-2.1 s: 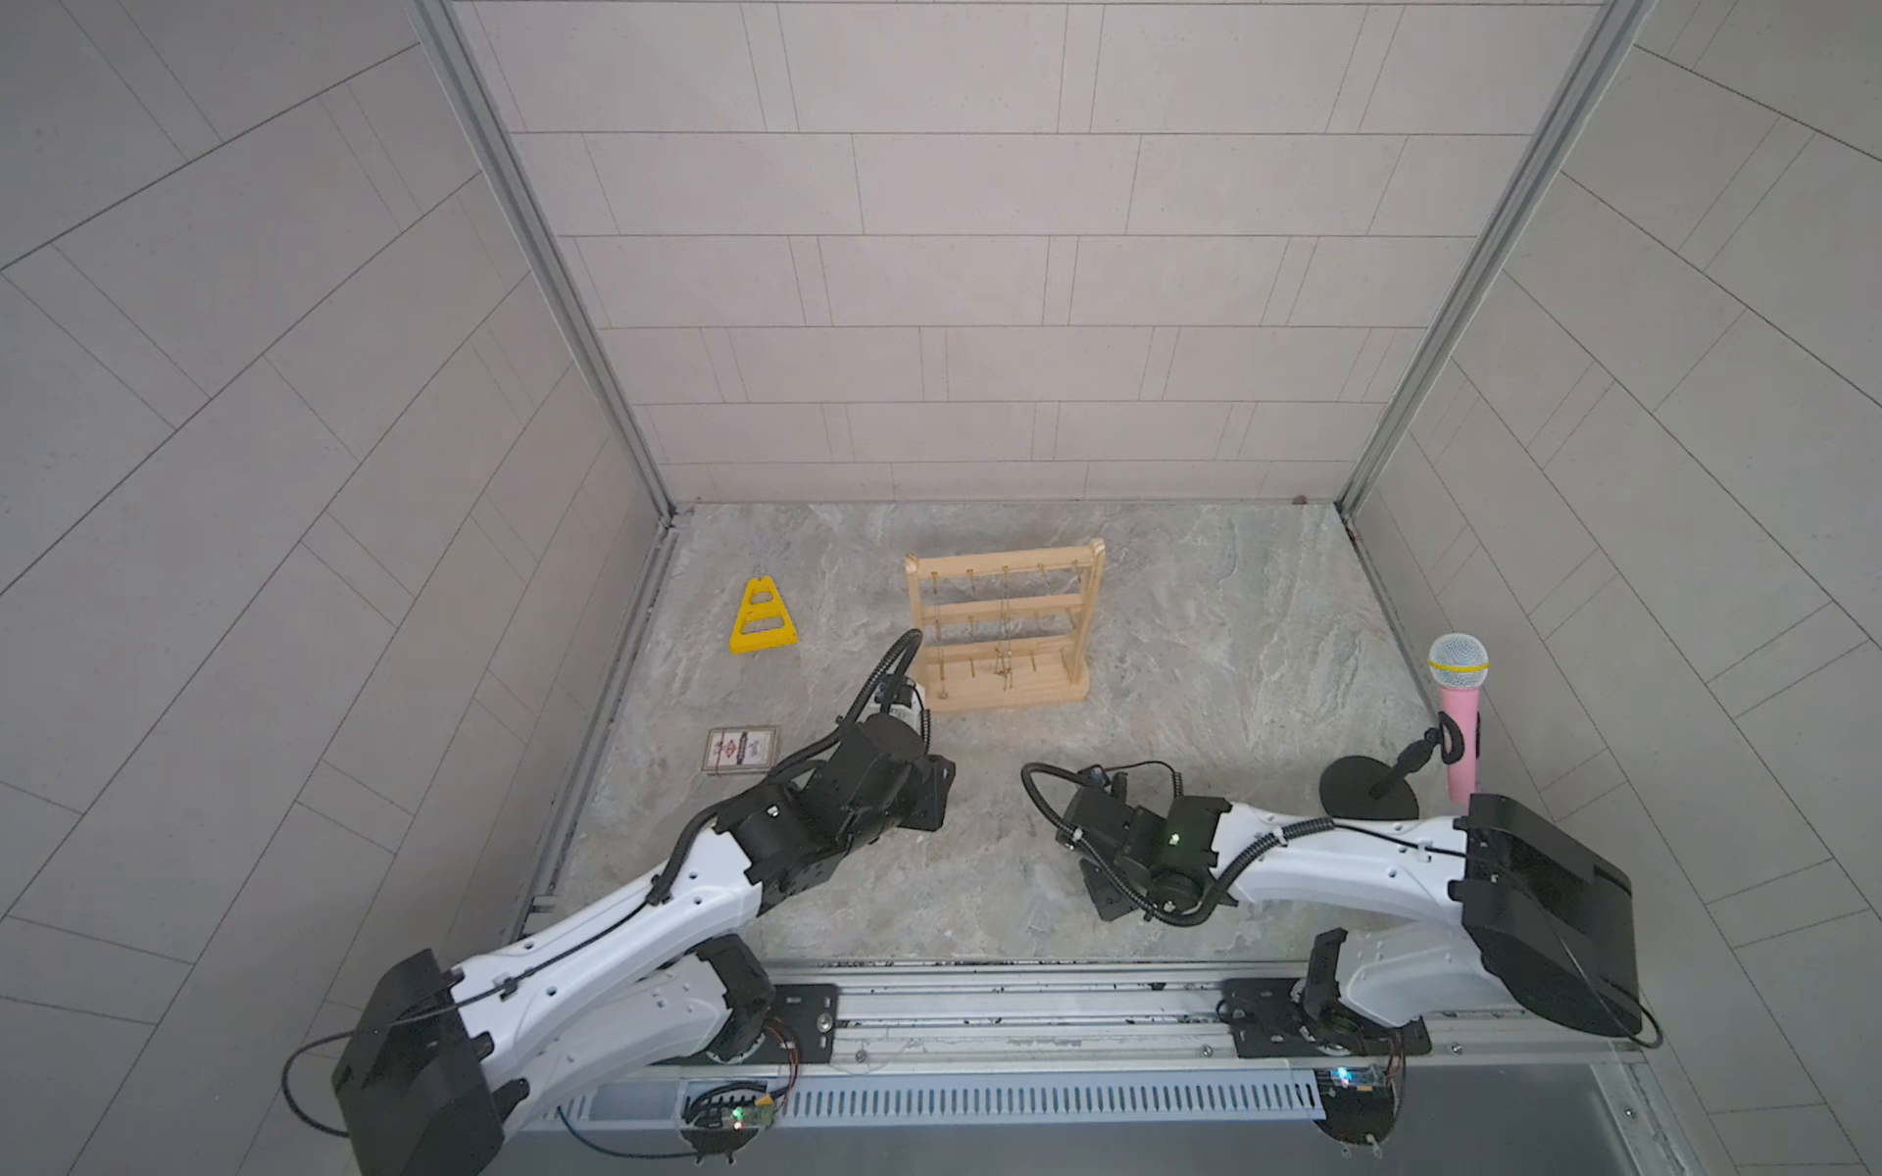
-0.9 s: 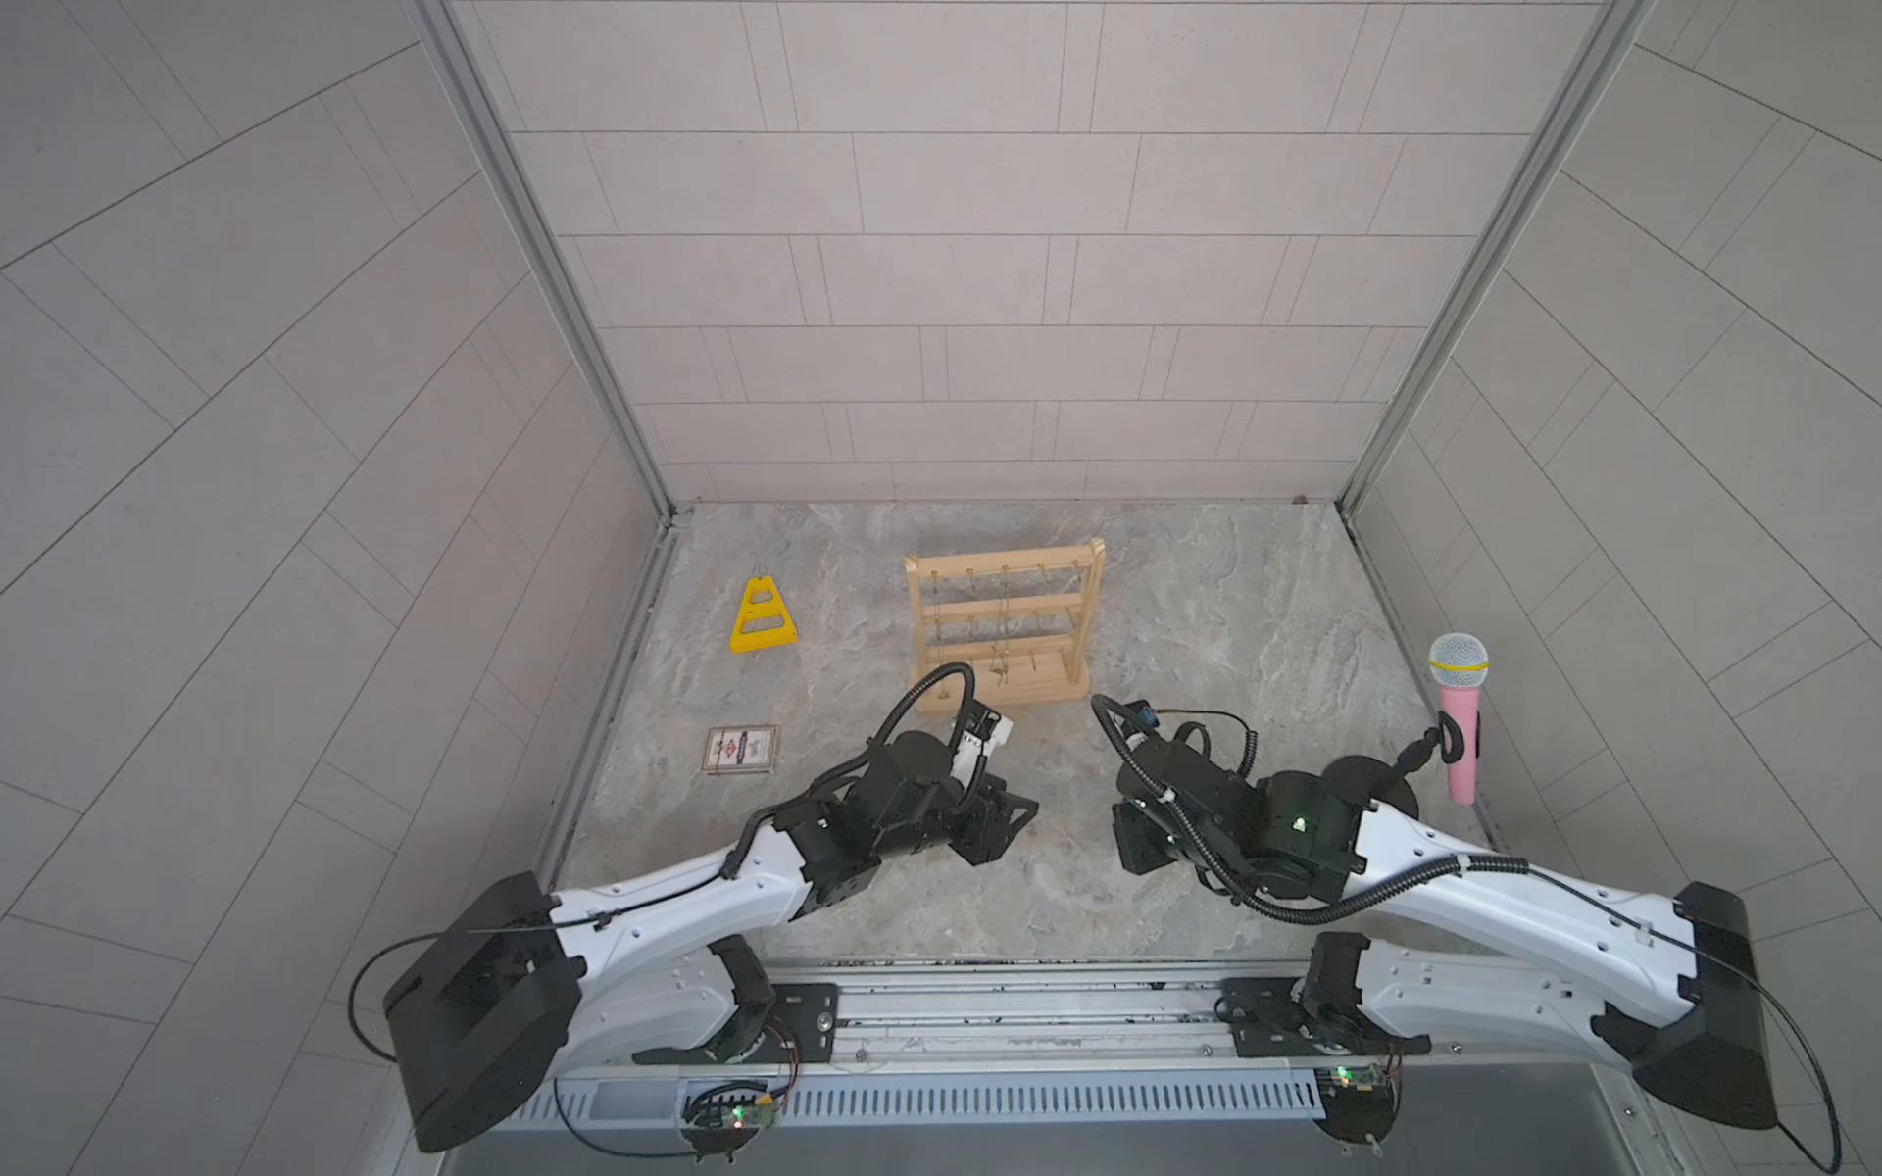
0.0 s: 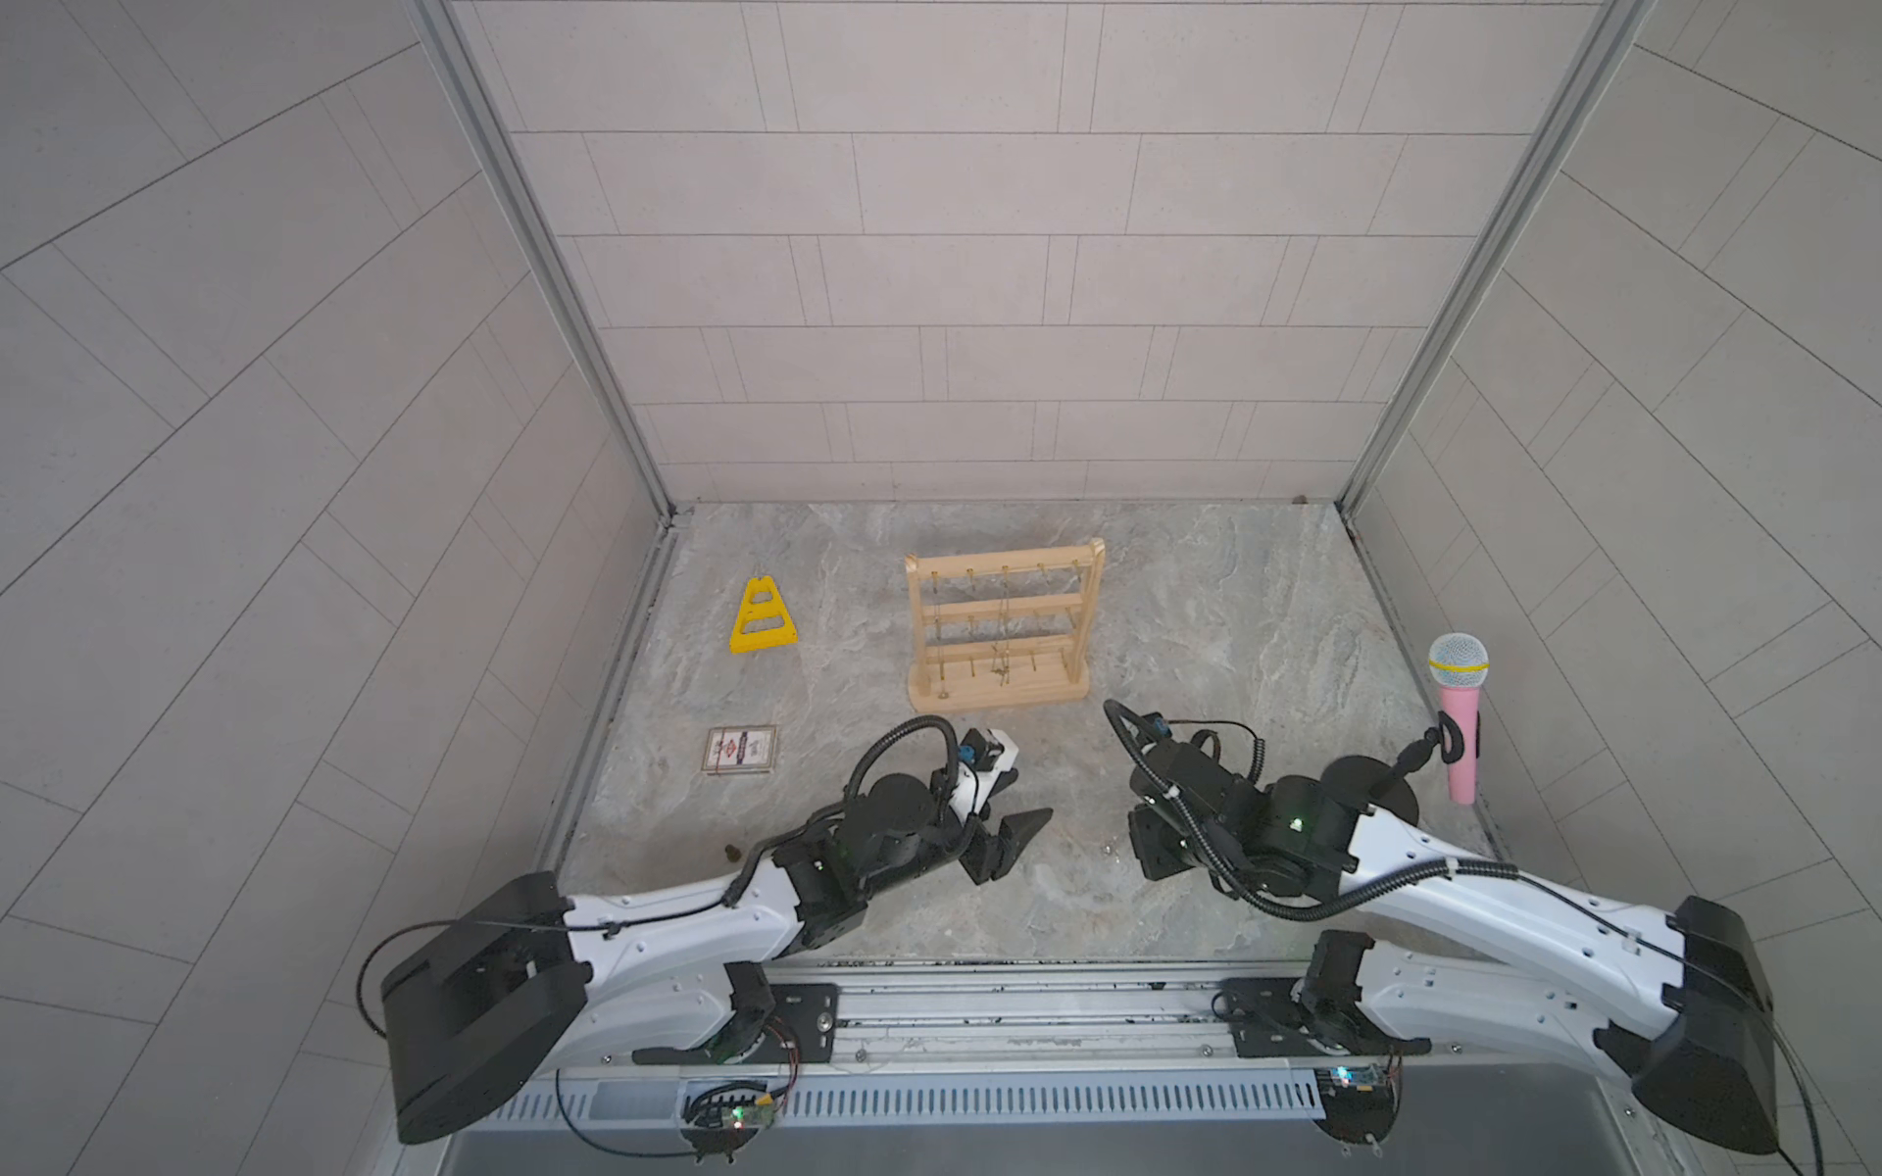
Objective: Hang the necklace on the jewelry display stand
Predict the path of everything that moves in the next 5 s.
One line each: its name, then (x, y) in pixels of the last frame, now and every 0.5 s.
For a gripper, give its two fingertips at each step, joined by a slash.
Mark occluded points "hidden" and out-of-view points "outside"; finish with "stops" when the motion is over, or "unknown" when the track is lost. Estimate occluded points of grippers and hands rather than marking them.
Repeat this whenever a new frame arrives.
left gripper: (1017, 776)/(1053, 811) (1006, 776)/(1041, 811) (1001, 774)/(1036, 809) (1003, 774)/(1038, 809) (1025, 778)/(1058, 815) (1055, 772)/(1085, 809) (1078, 763)/(1105, 796) (1088, 759)/(1109, 789) (1094, 762)/(1109, 785) stops
right gripper: (1135, 853)/(1138, 829) (1109, 860)/(1112, 841) (1099, 855)/(1100, 844) (1102, 846)/(1102, 840) (1120, 816)/(1120, 810) (1121, 797)/(1121, 791) (1114, 789)/(1114, 783) stops

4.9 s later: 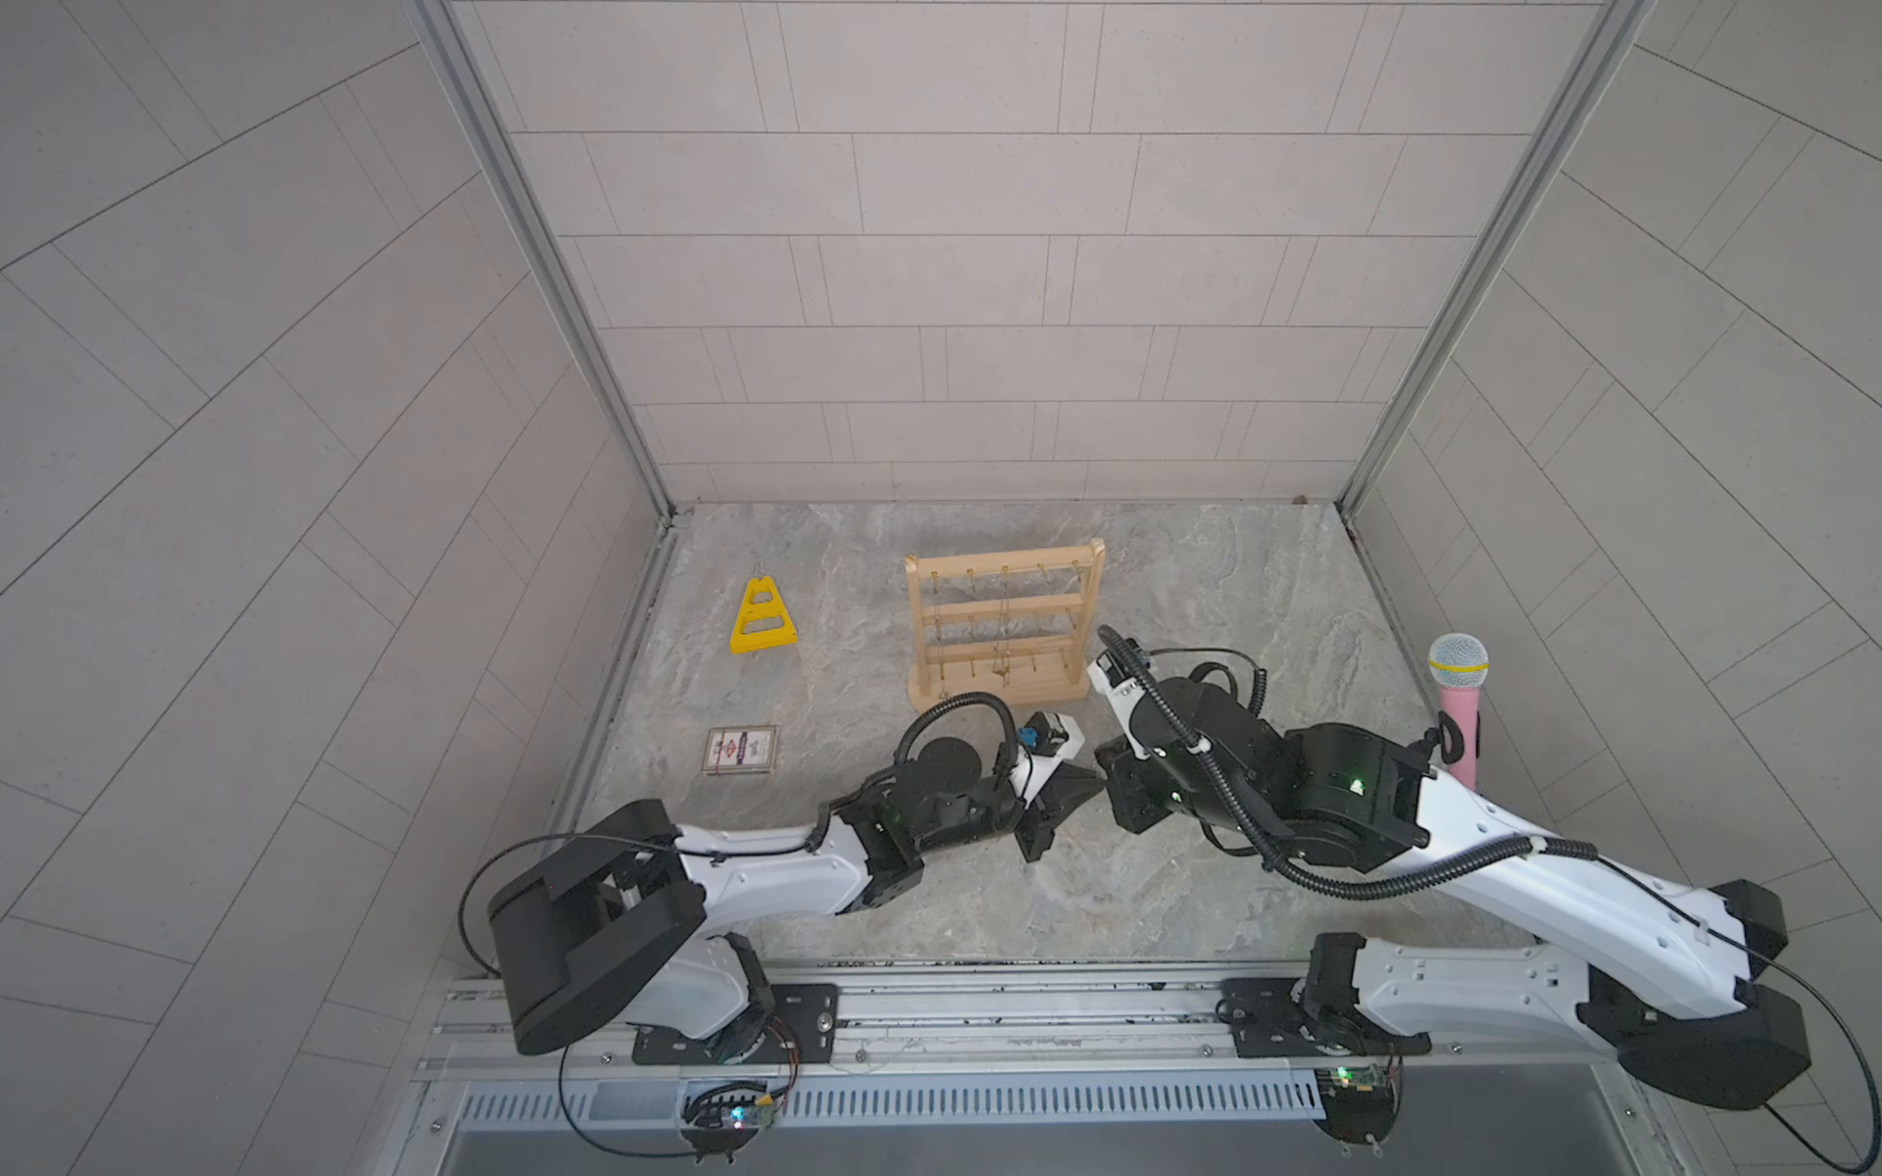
thin chain necklace: (1112, 817) (1109, 815) (1107, 814) (1104, 810) (1103, 801) (1100, 789) (1095, 777) (1087, 764) (1070, 755) stops
left gripper: (1103, 773)/(1106, 779) (1103, 773)/(1106, 779) (1103, 773)/(1106, 779) (1103, 773)/(1106, 779) (1110, 776)/(1111, 782) (1114, 779)/(1114, 785) (1097, 758)/(1097, 764) (1076, 731)/(1076, 737) (1073, 723)/(1073, 729) stops
right gripper: (1106, 782)/(1106, 776) (1106, 780)/(1106, 774) (1104, 777)/(1104, 771) (1095, 766)/(1095, 760) (1084, 749)/(1084, 743) (1085, 744)/(1085, 738) (1096, 742)/(1096, 735) (1100, 735)/(1100, 726) (1070, 738)/(1070, 717) stops

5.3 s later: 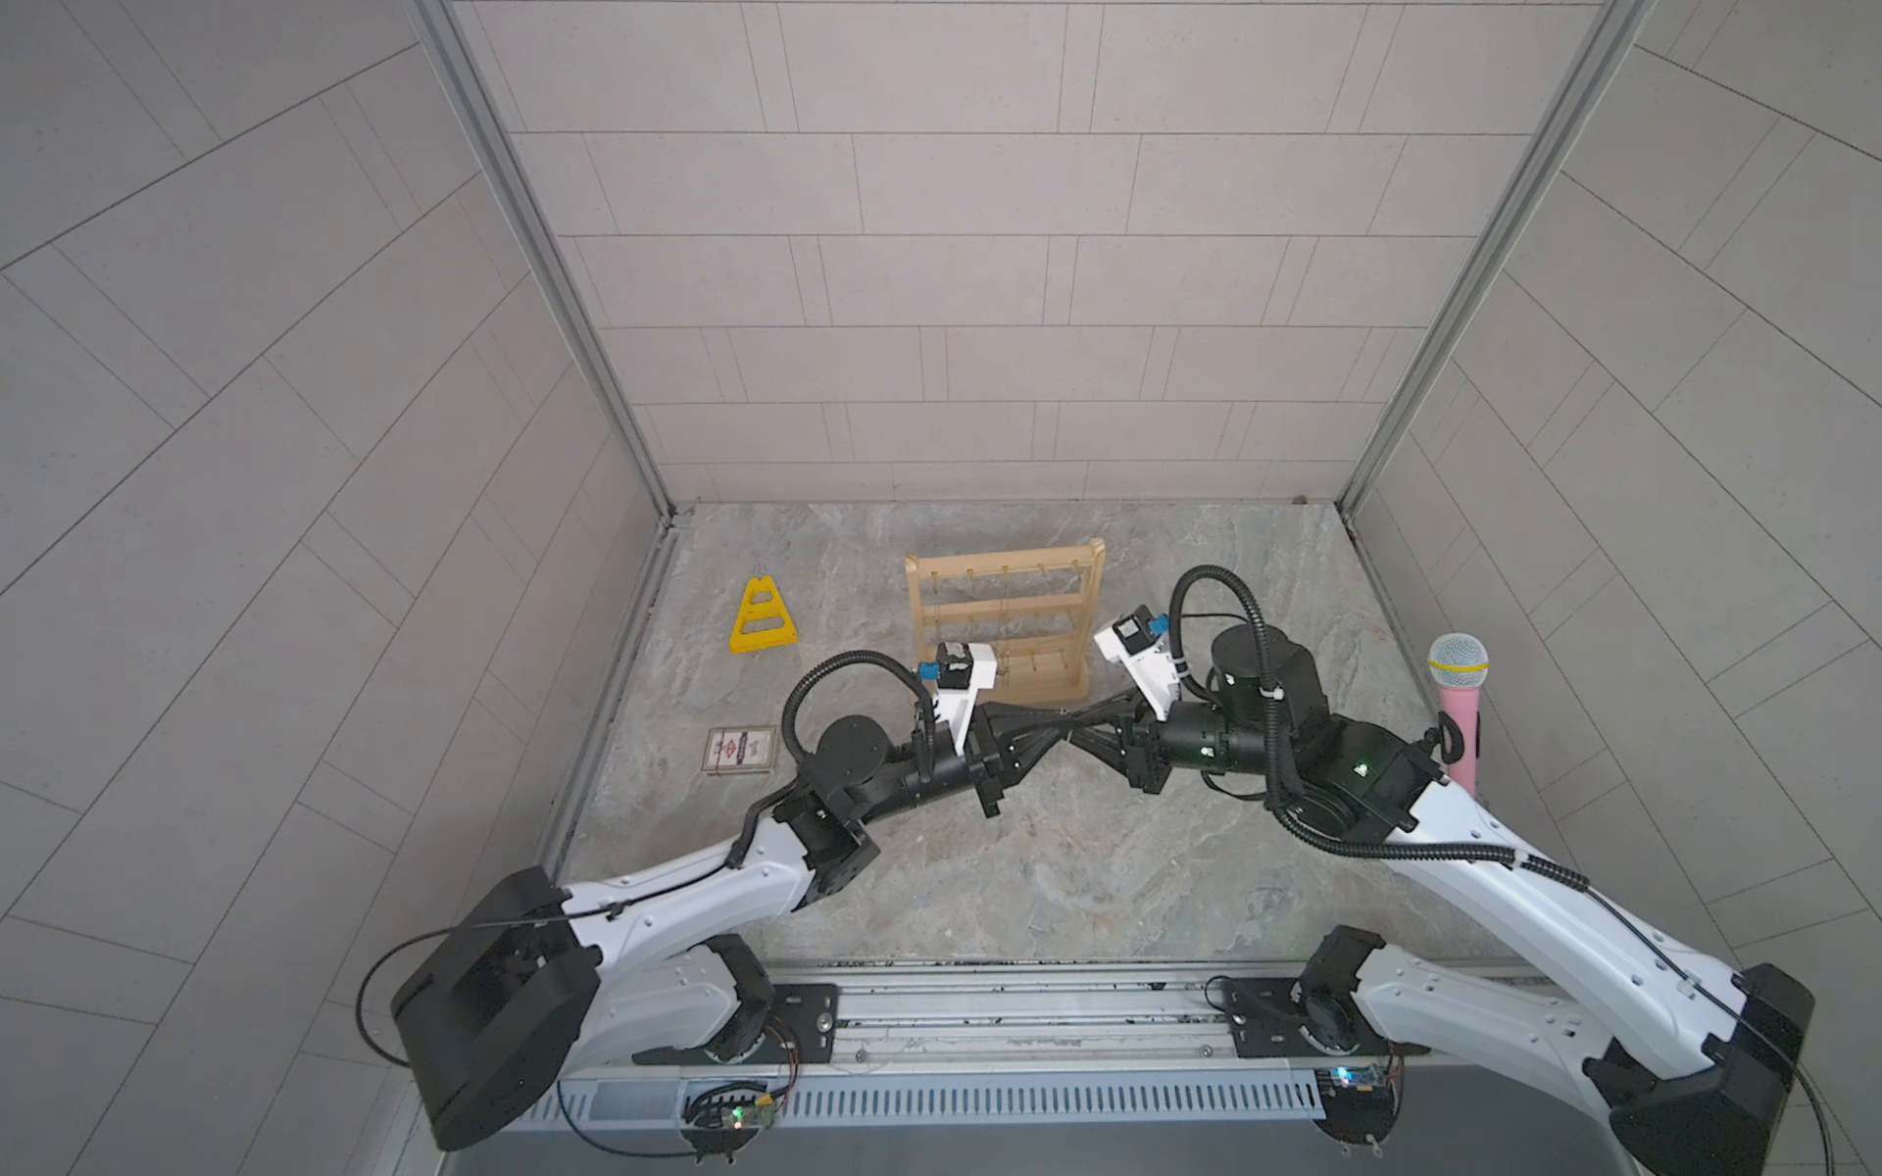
thin chain necklace: (1067, 753) (1067, 750) (1067, 744) (1067, 741) (1065, 733) (1063, 727) (1062, 724) (1062, 721) (1064, 685) (1067, 641) (1071, 609)
left gripper: (1070, 717)/(1070, 723) (1070, 714)/(1070, 720) (1072, 711)/(1072, 716) (1073, 707)/(1073, 713) (1069, 700)/(1069, 706) (1065, 697)/(1065, 703) (1062, 695)/(1062, 701) (1059, 692)/(1059, 697) (1056, 676)/(1056, 682) (1063, 637)/(1063, 643) (1072, 606)/(1072, 612)
right gripper: (1064, 738)/(1064, 717) (1064, 729)/(1064, 711) (1066, 727)/(1066, 706) (1067, 726)/(1067, 701) (1064, 712)/(1064, 696) (1062, 698)/(1062, 688) (1064, 692)/(1064, 683) (1067, 689)/(1067, 680) (1072, 648)/(1072, 639) (1071, 607)/(1071, 601) (1070, 577)/(1070, 571)

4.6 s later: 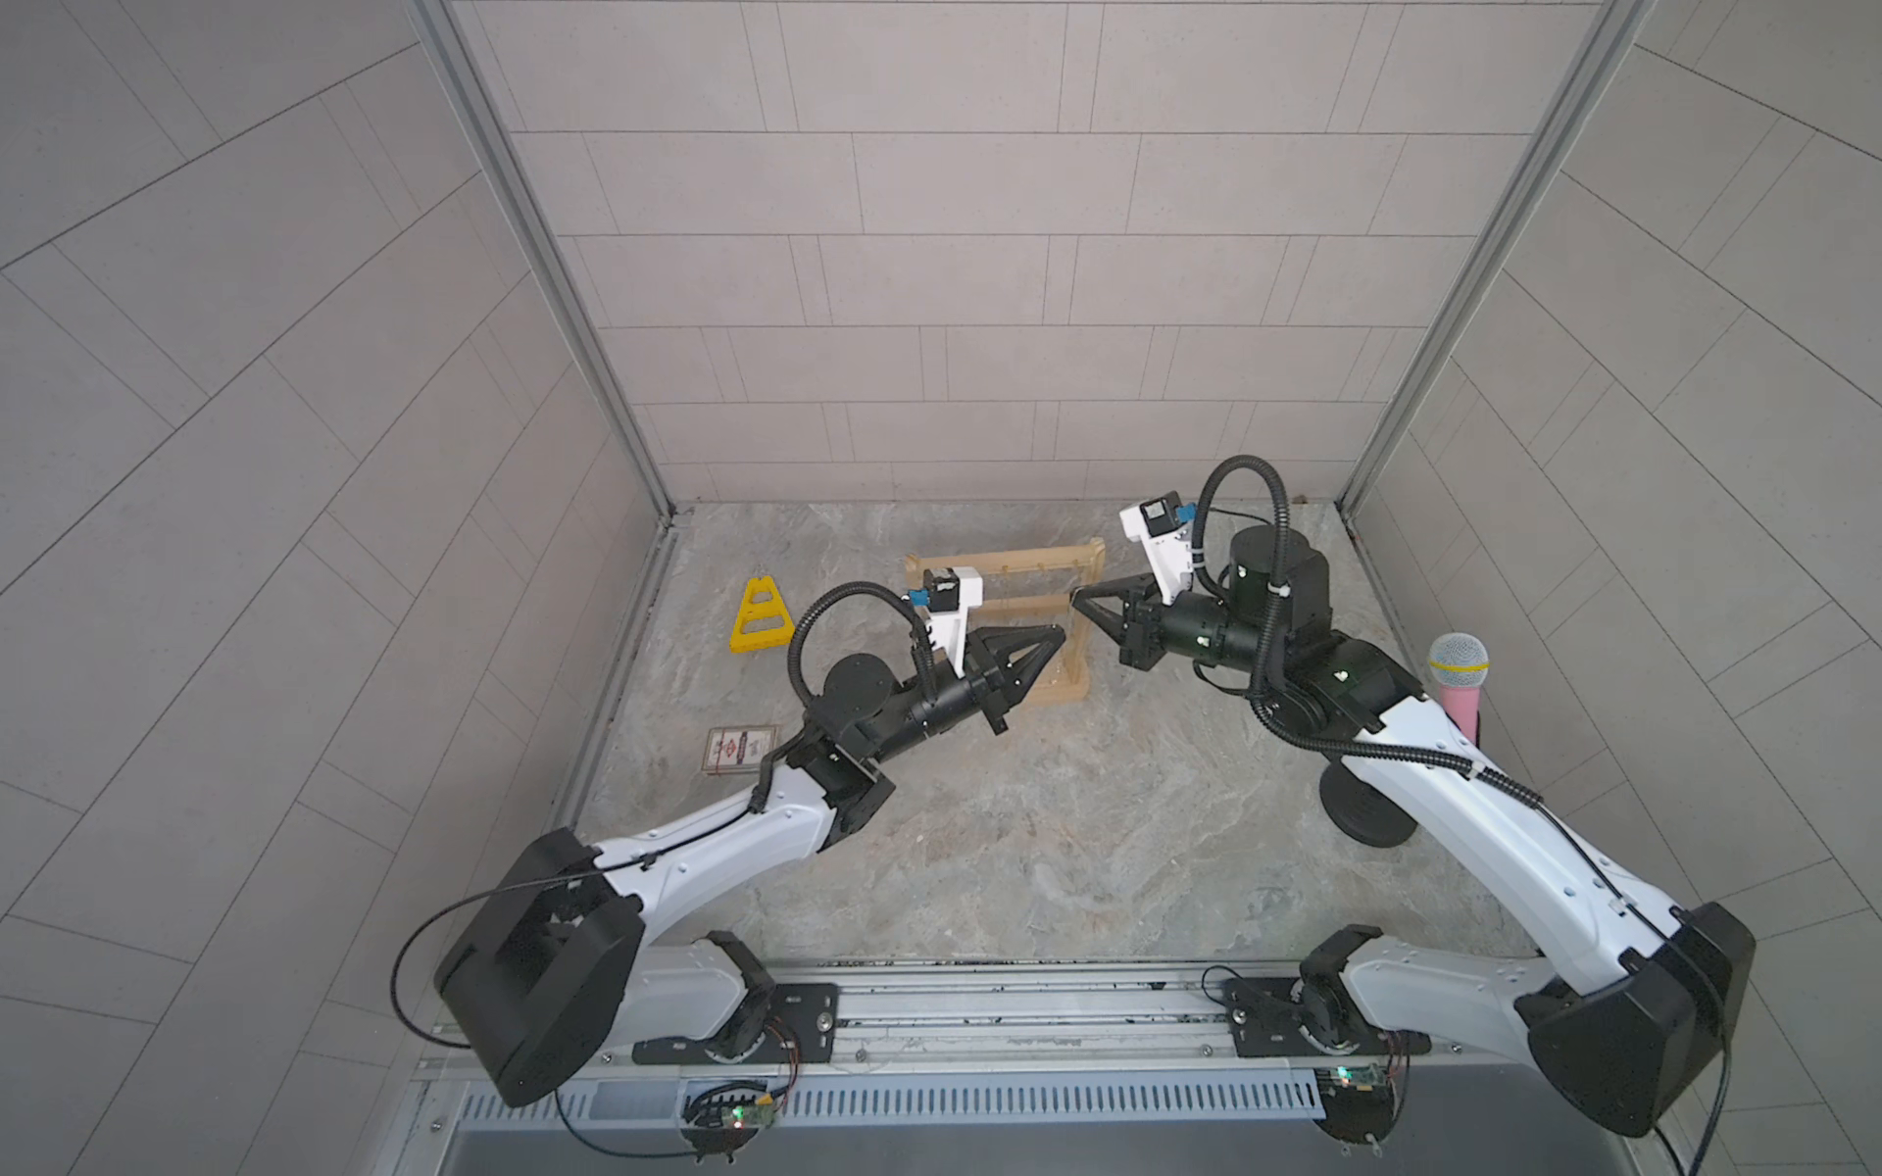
thin chain necklace: (1067, 632) (1072, 603) (1078, 589) (1082, 585) (1081, 582) (1080, 579) (1079, 576) stops
left gripper: (1064, 629)/(1064, 635) (1073, 601)/(1073, 606) (1079, 591)/(1079, 597) (1079, 591)/(1079, 597) (1076, 588)/(1076, 594) (1073, 585)/(1073, 591) (1070, 582)/(1070, 588) (1067, 580)/(1067, 586) (1051, 573)/(1054, 579) stops
right gripper: (1070, 600)/(1070, 594) (1070, 571)/(1070, 565) (1080, 554)/(1080, 548) (1087, 548)/(1087, 542) (1090, 544)/(1090, 538) (1092, 541)/(1092, 535) stops

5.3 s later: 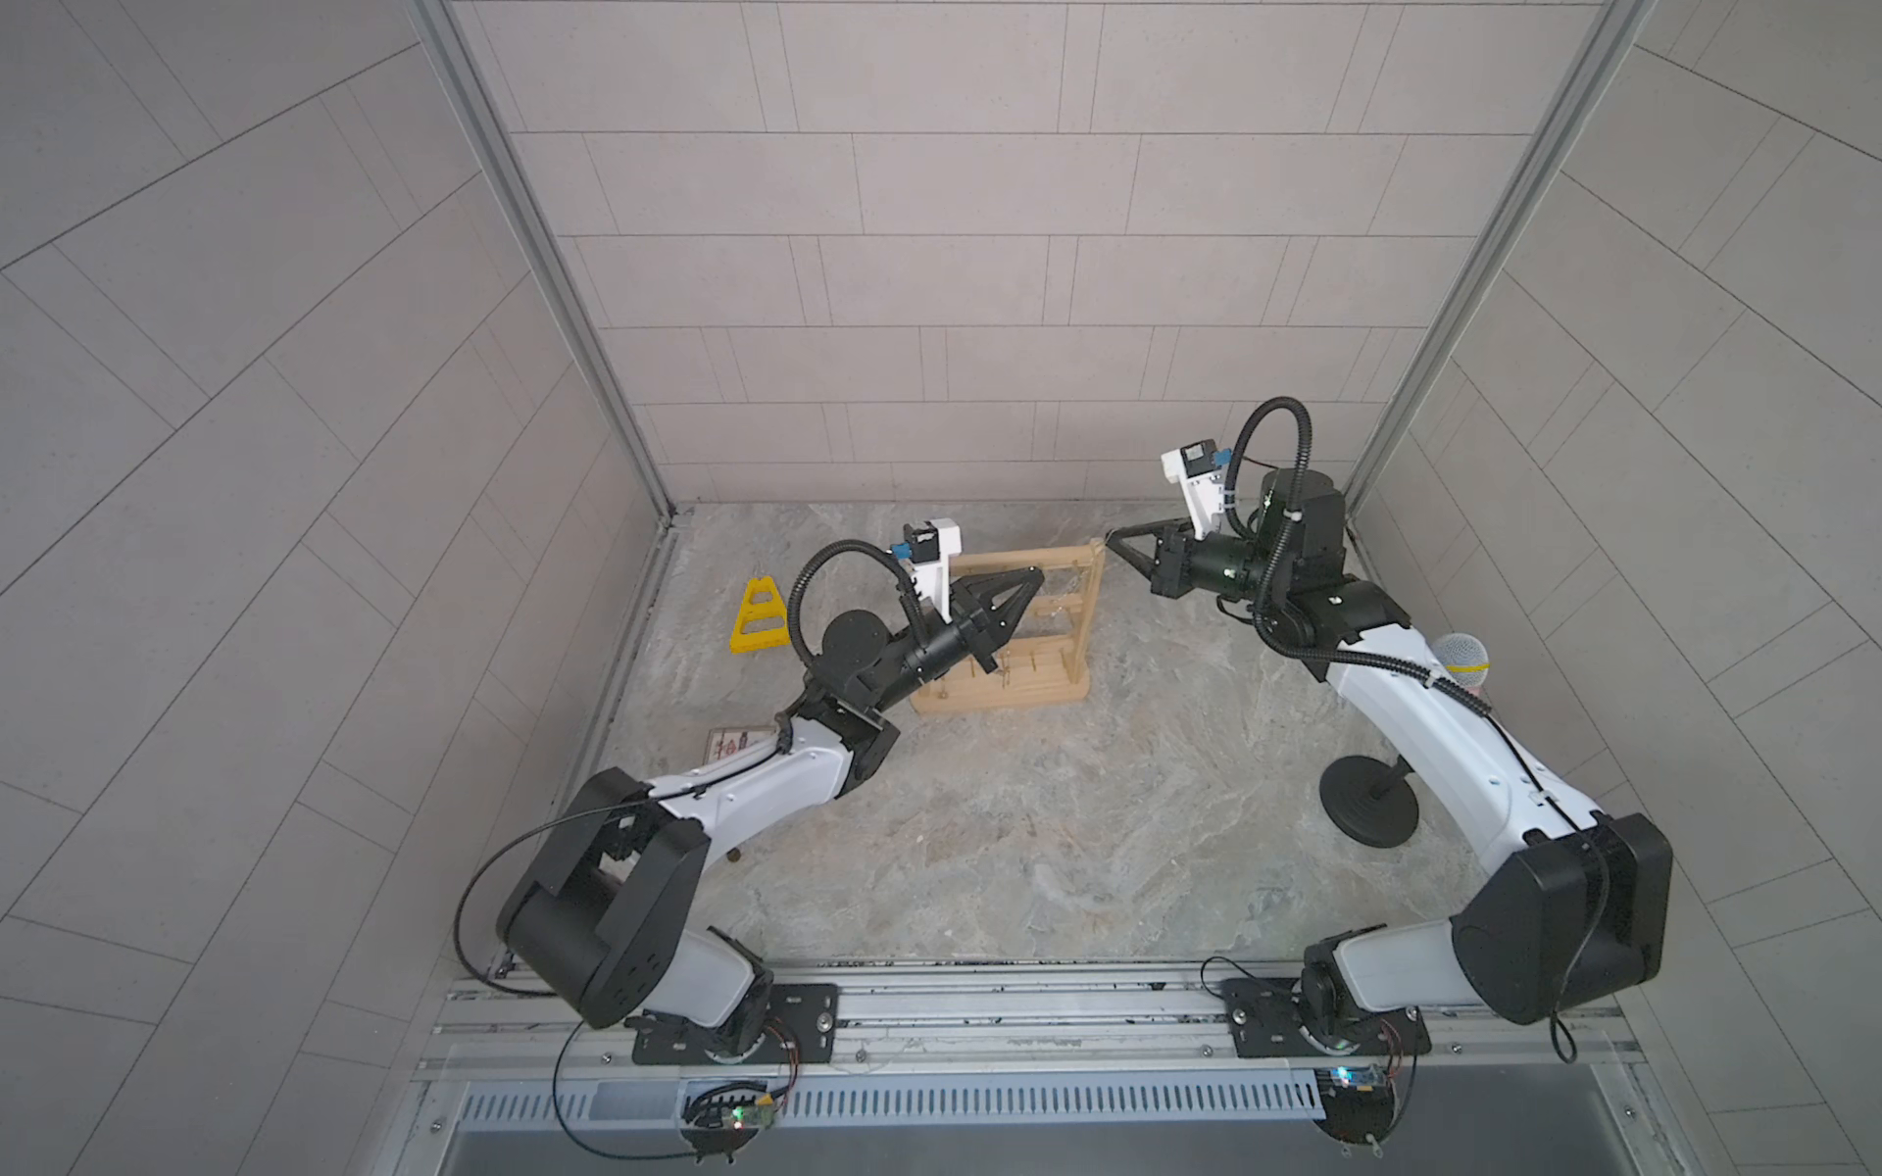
thin chain necklace: (1070, 564) (1082, 588) (1080, 592) (1078, 596) (1075, 601) stops
left gripper: (1041, 567)/(1044, 573) (1070, 609)/(1073, 614) (1067, 616)/(1070, 622) (1064, 623)/(1067, 629) (1062, 630)/(1064, 636) stops
right gripper: (1106, 538)/(1106, 532) (1106, 564)/(1106, 559) (1102, 581)/(1102, 575) (1097, 598)/(1097, 592) (1090, 617)/(1090, 611) (1072, 642)/(1072, 635) stops

